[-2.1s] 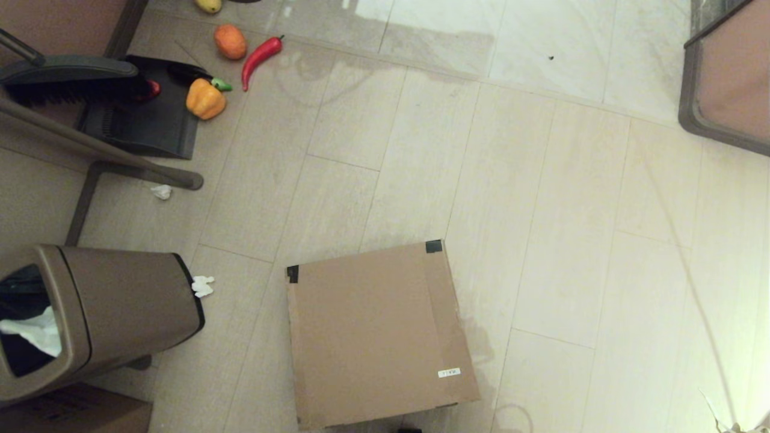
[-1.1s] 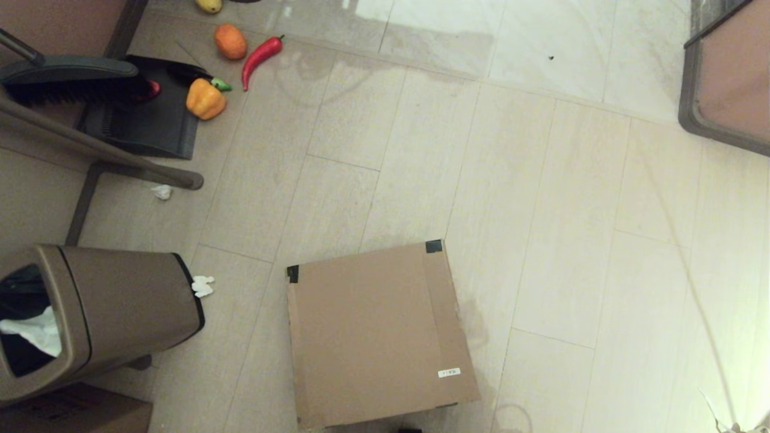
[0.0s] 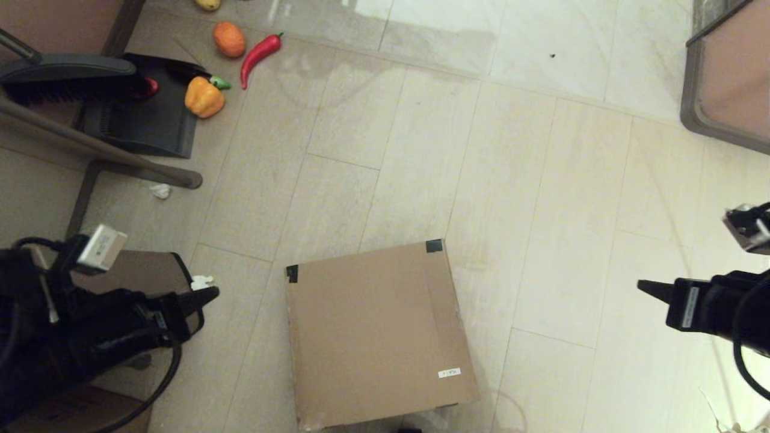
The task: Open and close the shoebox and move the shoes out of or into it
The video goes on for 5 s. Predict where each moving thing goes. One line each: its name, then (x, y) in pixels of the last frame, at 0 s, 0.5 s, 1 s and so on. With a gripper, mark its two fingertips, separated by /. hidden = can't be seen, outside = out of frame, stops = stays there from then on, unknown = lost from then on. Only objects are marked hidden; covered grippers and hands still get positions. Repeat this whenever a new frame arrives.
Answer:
robot's left gripper: (209, 277)/(210, 277) (238, 305)/(239, 305) (252, 308)/(253, 308) (260, 318)/(262, 317) (262, 321)/(264, 321) (266, 323)/(267, 322) (268, 319)/(269, 319) (279, 320)/(280, 320) (284, 327)/(286, 327) (291, 327)/(292, 327) (294, 329)/(295, 329)
robot's right gripper: (641, 278)/(643, 278) (574, 297)/(576, 297) (525, 287)/(527, 287) (493, 293)/(495, 293) (488, 301)/(490, 301) (488, 300)/(489, 301) (486, 303)/(488, 303) (485, 311)/(486, 311) (478, 324)/(480, 325) (474, 327)/(475, 327) (472, 334)/(473, 334)

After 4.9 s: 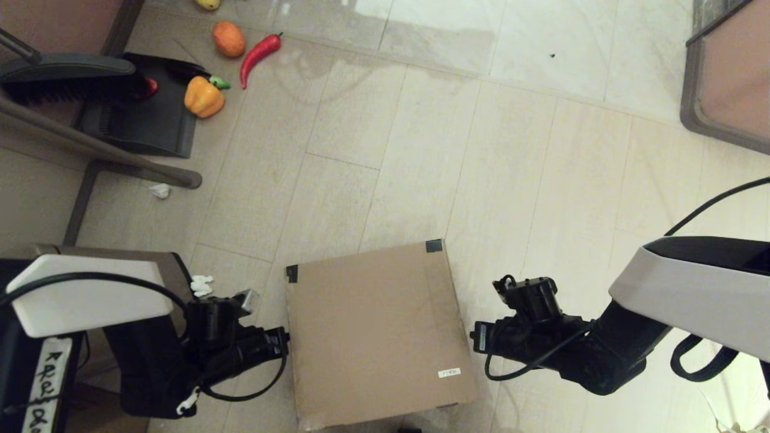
robot's left gripper: (293, 329)/(295, 329) (298, 326)/(299, 326) (300, 328)/(301, 328) (302, 327)/(303, 327) (297, 322)/(298, 322) (291, 318)/(292, 318) (290, 312)/(292, 312) (289, 307)/(290, 307) (286, 300)/(288, 300) (282, 290)/(284, 290) (275, 269)/(277, 268)
robot's right gripper: (472, 333)/(473, 333) (464, 339)/(466, 339) (461, 347)/(462, 347) (462, 352)/(464, 352) (468, 349)/(469, 349) (469, 355)/(470, 356) (472, 373)/(473, 373) (462, 379)/(463, 379) stops

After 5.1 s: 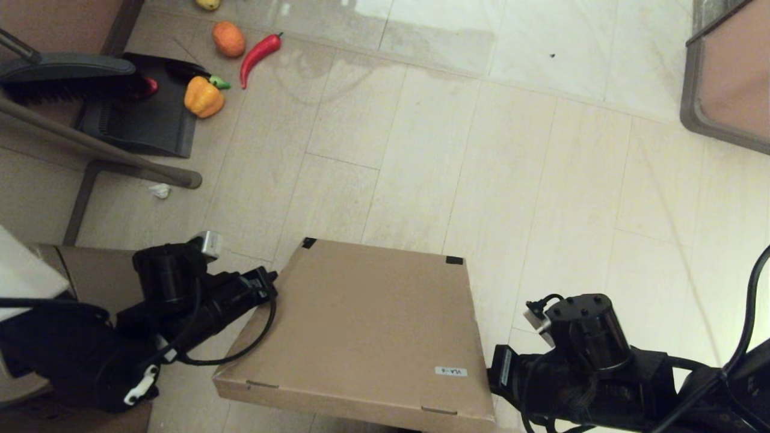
brown cardboard shoebox: (366, 339) (366, 339) (364, 339) (362, 337) (359, 334) (353, 320) (349, 306) (351, 272) (365, 238) (363, 260) (363, 260)
robot's left gripper: (275, 267)/(276, 266) (270, 253)/(272, 253) (268, 248)/(269, 247) (259, 239)/(260, 238) (239, 231)/(240, 230) (224, 246)/(226, 245) (219, 248)/(220, 247) (201, 234)/(202, 233) (191, 231)/(192, 230) (172, 209)/(173, 208) (168, 196)/(169, 194)
robot's right gripper: (465, 374)/(466, 375) (464, 374)/(466, 375) (462, 371)/(464, 372) (460, 367)/(462, 368) (462, 370)/(464, 371) (456, 345)/(457, 347) (457, 298)/(458, 300) (461, 242)/(461, 244) (466, 228)/(466, 229) (415, 336)/(416, 336) (368, 342)/(369, 341)

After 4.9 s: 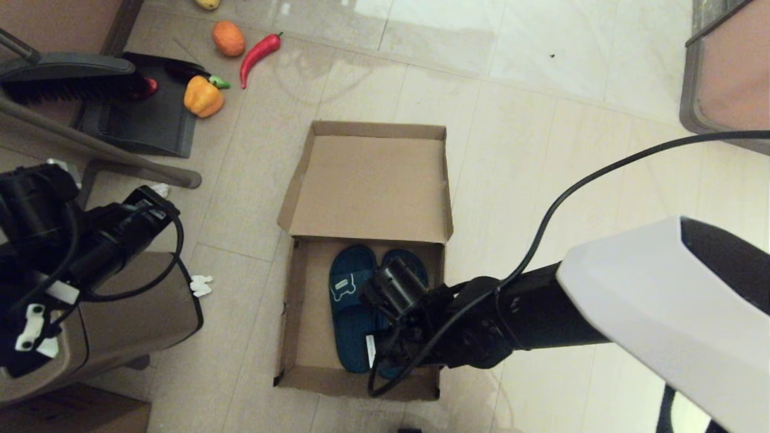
blue left-foot slipper: (354, 308) (354, 308) (354, 308) (354, 308) (355, 306) (359, 303) (364, 299) (366, 298) (352, 305) (347, 313) (369, 283)
blue right-foot slipper: (402, 314) (402, 314) (402, 314) (402, 313) (404, 310) (407, 305) (411, 300) (411, 298) (402, 304) (403, 311) (431, 287)
robot's left gripper: (166, 195)/(168, 194) (172, 191)/(174, 190) (174, 187)/(175, 186) (170, 188)/(171, 186) (166, 189)/(167, 188) (164, 188)/(165, 187) (164, 187)/(165, 185) (164, 187)/(165, 186) (159, 182)/(161, 181) (154, 181)/(156, 179) (142, 194)/(143, 193)
robot's right gripper: (378, 345)/(379, 344) (361, 357)/(362, 356) (360, 338)/(384, 334) (359, 319)/(396, 314) (355, 310)/(396, 304) (364, 298)/(405, 293) (378, 291)/(410, 288) (385, 290)/(404, 288) (373, 291)/(379, 290) (372, 305)/(378, 304) (385, 272)/(393, 272)

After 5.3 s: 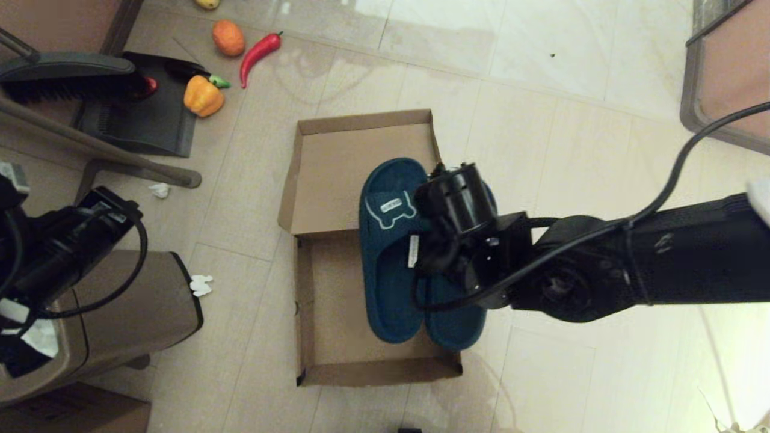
blue left-foot slipper: (392, 249) (493, 227) (513, 235) (512, 251) (509, 262) (505, 264) (503, 265) (503, 265) (503, 263) stops
blue right-foot slipper: (456, 259) (555, 245) (569, 248) (561, 255) (554, 261) (550, 263) (549, 263) (548, 263) (549, 260) (551, 257) (557, 251)
robot's left gripper: (130, 196)/(132, 195) (108, 193)/(109, 191) (82, 192)/(84, 191) (79, 190)/(80, 188) (81, 195)/(83, 193) (81, 199)/(83, 198) (78, 205)/(80, 204) (80, 208)/(82, 206) (76, 209)/(78, 208) (70, 208)/(72, 207) (69, 223)/(71, 221)
robot's right gripper: (426, 238)/(433, 239) (532, 213)/(539, 215) (553, 237)/(560, 239) (541, 240)/(547, 239) (527, 255)/(539, 253) (520, 261)/(551, 257) (517, 255)/(555, 252) (518, 253)/(540, 251) (522, 253)/(532, 252) (521, 257)/(526, 256) (540, 237)/(546, 236)

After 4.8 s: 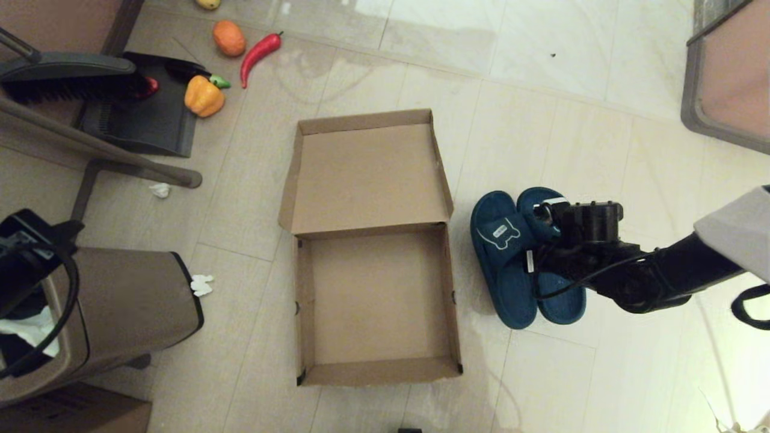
blue left-foot slipper: (504, 259) (500, 256) (415, 266) (379, 310) (351, 310) (343, 296) (344, 287) (347, 282) stops
blue right-foot slipper: (552, 255) (559, 246) (476, 249) (437, 288) (408, 295) (396, 288) (397, 283) (400, 282) stops
robot's left gripper: (69, 213)/(71, 211) (68, 222)/(70, 221) (62, 219)/(64, 217) (64, 214)/(66, 213) (70, 209)/(72, 207) (71, 208)/(73, 207) (70, 208)/(72, 206) (63, 204)/(65, 203) (61, 198)/(63, 196) (61, 203)/(62, 201) (65, 210)/(67, 208)
robot's right gripper: (530, 243)/(535, 242) (528, 235)/(535, 234) (444, 243)/(451, 240) (405, 286)/(412, 282) (373, 284)/(379, 282) (365, 281)/(371, 280) (364, 276)/(370, 275) (358, 280)/(385, 277) (351, 314)/(392, 305) (324, 284)/(374, 281) (325, 268)/(375, 263)

